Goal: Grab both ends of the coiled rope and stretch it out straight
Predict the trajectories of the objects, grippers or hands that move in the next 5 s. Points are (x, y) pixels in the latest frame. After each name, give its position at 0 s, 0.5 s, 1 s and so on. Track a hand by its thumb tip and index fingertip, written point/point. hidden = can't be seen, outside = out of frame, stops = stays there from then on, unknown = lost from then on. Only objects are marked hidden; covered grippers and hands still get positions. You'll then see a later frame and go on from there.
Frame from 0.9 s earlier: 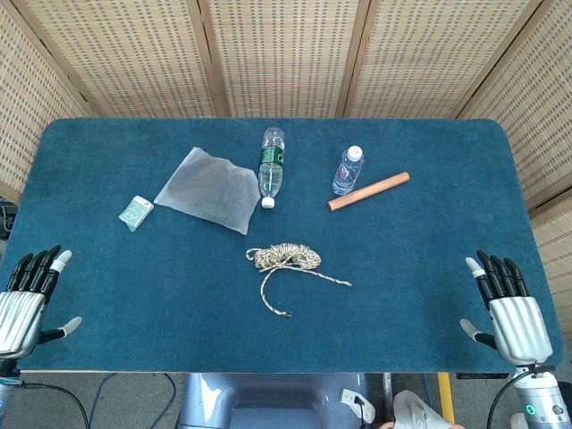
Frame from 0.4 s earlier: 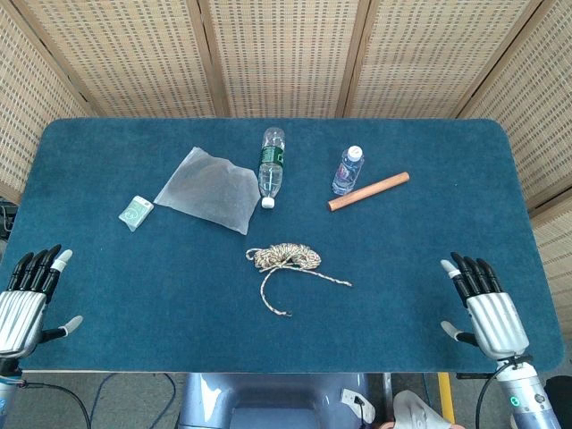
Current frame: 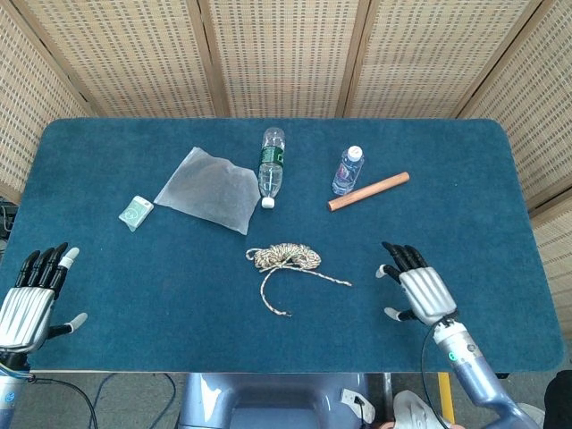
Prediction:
left robot hand: (86, 315)/(77, 249) (88, 313)/(81, 248) (90, 313)/(84, 248) (90, 313)/(84, 248) (90, 313)/(84, 248) (101, 314)/(100, 249) (188, 310)/(210, 288) (240, 316)/(262, 302) (257, 312)/(273, 303) (271, 312)/(283, 305) (277, 311)/(284, 307)
right robot hand: (386, 310)/(378, 274) (333, 293)/(329, 273) (335, 287)/(332, 269) (338, 286)/(336, 276) (338, 285)/(338, 280) (337, 284)/(336, 279) stops

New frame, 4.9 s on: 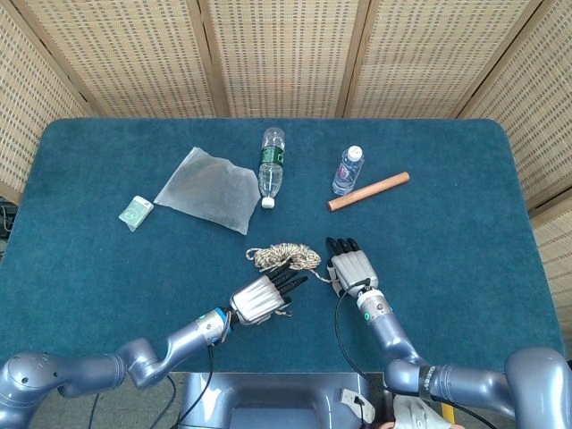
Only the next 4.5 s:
coiled beige rope: (287, 262) (287, 262) (287, 262) (287, 261) (286, 259) (284, 255) (280, 252) (281, 251) (287, 259) (287, 258)
left robot hand: (277, 311)/(284, 307) (278, 312)/(284, 307) (277, 310)/(282, 305) (258, 296)/(262, 291) (210, 270)/(213, 266) (160, 252)/(161, 248) (133, 246)/(135, 241) (130, 249)/(133, 234) (113, 267)/(119, 209) (72, 292)/(58, 228)
right robot hand: (334, 282)/(333, 278) (336, 282)/(334, 277) (337, 282)/(335, 277) (341, 278)/(340, 274) (358, 270)/(357, 265) (382, 261)/(381, 257) (400, 258)/(398, 254) (401, 260)/(398, 246) (403, 271)/(395, 217) (419, 288)/(416, 230)

